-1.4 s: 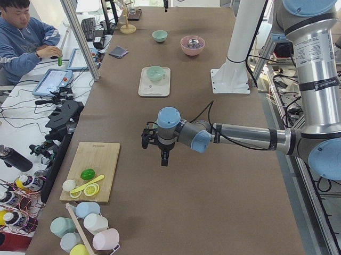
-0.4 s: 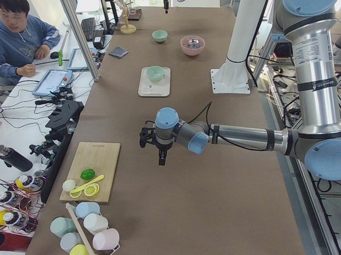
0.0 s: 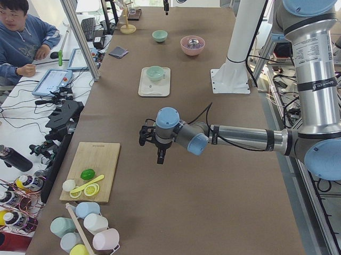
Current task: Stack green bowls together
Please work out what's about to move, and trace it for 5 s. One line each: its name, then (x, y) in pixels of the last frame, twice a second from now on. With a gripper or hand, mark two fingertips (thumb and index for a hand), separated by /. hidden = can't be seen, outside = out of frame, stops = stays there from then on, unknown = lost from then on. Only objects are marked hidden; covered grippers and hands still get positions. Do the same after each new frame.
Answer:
green bowl: (160, 36) (160, 36) (160, 36) (160, 36) (160, 36) (160, 36) (159, 36) (159, 36) (153, 35) (150, 40) (149, 46)
hand on the left: (33, 66)/(36, 68) (35, 52)/(37, 54) (37, 39)/(38, 40) (37, 30)/(37, 31) (33, 28)/(33, 26) (29, 26)/(29, 22) (26, 27)/(27, 21) (24, 28)/(27, 20) (20, 26)/(25, 19) (21, 27)/(24, 20) (22, 28)/(23, 21)
robot's left gripper: (160, 161)/(163, 145) (162, 159)/(165, 142) (163, 153)/(165, 136) (162, 145)/(163, 130) (163, 139)/(164, 124) (162, 136)/(163, 121) (162, 133)/(163, 119) (162, 134)/(163, 119) (165, 136)/(166, 123) (163, 139)/(164, 128) (163, 139)/(163, 133)
robot's right gripper: (168, 15)/(166, 11) (167, 16)/(166, 12) (164, 20)/(162, 16) (160, 26)/(158, 21) (158, 32)/(157, 27) (158, 33)/(157, 29) (159, 34)/(157, 32) (159, 33)/(158, 33) (152, 31)/(152, 31) (150, 36)/(150, 36) (151, 43)/(151, 43)

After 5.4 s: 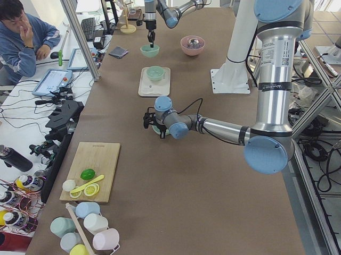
green bowl: (150, 51) (151, 57) (152, 63) (153, 66) (154, 69) (155, 72) (155, 72) (155, 72) (155, 72) hidden hidden
green bowl: (163, 127) (159, 109) (155, 92) (155, 85) (154, 77) (153, 70) (153, 67) (154, 66) (155, 69) hidden hidden
hand on the left: (21, 28)/(23, 21) (24, 29)/(27, 24) (27, 30)/(31, 27) (27, 30)/(30, 27) (26, 30)/(30, 27) (26, 30)/(29, 27) (18, 31)/(18, 28) (12, 32)/(9, 29) stops
robot's left gripper: (163, 136)/(163, 135) (161, 119)/(161, 119) (158, 98)/(158, 98) (157, 84)/(157, 83) (156, 79)/(156, 78) (157, 74)/(157, 73) (160, 71)/(159, 70) (158, 70)/(158, 69) (158, 72)/(156, 66) (161, 80)/(159, 69) (156, 101)/(159, 91)
robot's right gripper: (152, 47)/(153, 47) (154, 55)/(154, 55) (156, 60)/(156, 60) (158, 64)/(159, 64) (158, 64)/(158, 63) (150, 52)/(153, 48) (149, 41)/(151, 38) (150, 40)/(152, 37) (151, 40)/(153, 37) (150, 37)/(152, 34) (151, 31)/(151, 28)

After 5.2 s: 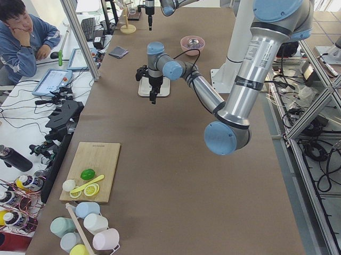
metal rod with green handle: (63, 45) (63, 45) (63, 45) (63, 45) (63, 45) (63, 45) (63, 45) (63, 45) (63, 45) (61, 43) (52, 35)
hand on the left: (14, 32)/(11, 28) (14, 32)/(11, 28) (14, 32)/(11, 29) (14, 32)/(11, 29) (15, 32)/(13, 29) (18, 33)/(19, 30) (21, 35)/(25, 32) (33, 43)/(38, 40) (45, 50)/(50, 47) (53, 54)/(58, 52) (46, 47)/(52, 48)
robot's left gripper: (148, 114)/(154, 104) (135, 146)/(144, 132) (134, 163)/(143, 146) (135, 164)/(144, 146) (136, 163)/(144, 145) (137, 163)/(143, 145) (136, 159)/(141, 141) (132, 155)/(137, 137) (131, 154)/(136, 136) (131, 154)/(136, 136) (134, 156)/(139, 138)
robot's right gripper: (151, 29)/(151, 25) (150, 25)/(149, 21) (151, 22)/(150, 18) (151, 22)/(150, 18) (151, 22)/(150, 18) (151, 23)/(150, 19) (151, 23)/(150, 18) (150, 23)/(149, 19) (151, 25)/(149, 21) stops

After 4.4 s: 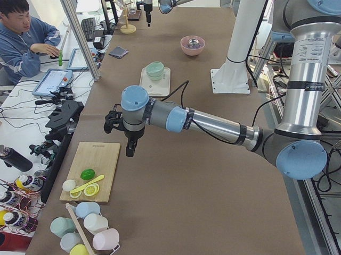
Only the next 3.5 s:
metal rod with green handle: (63, 45) (54, 37) (45, 29) (36, 22) (28, 22) (30, 22) (31, 22) (33, 22)
hand on the left: (54, 56)/(60, 53) (48, 49)/(53, 49) (41, 42)/(47, 44) (36, 36)/(41, 41) (33, 36)/(38, 39) (34, 37)/(39, 39) stops
hand on the right: outside outside outside (31, 22)/(34, 24) (23, 17)/(26, 19) (28, 29)/(31, 32) (34, 41)/(36, 45) (39, 53)/(41, 57)

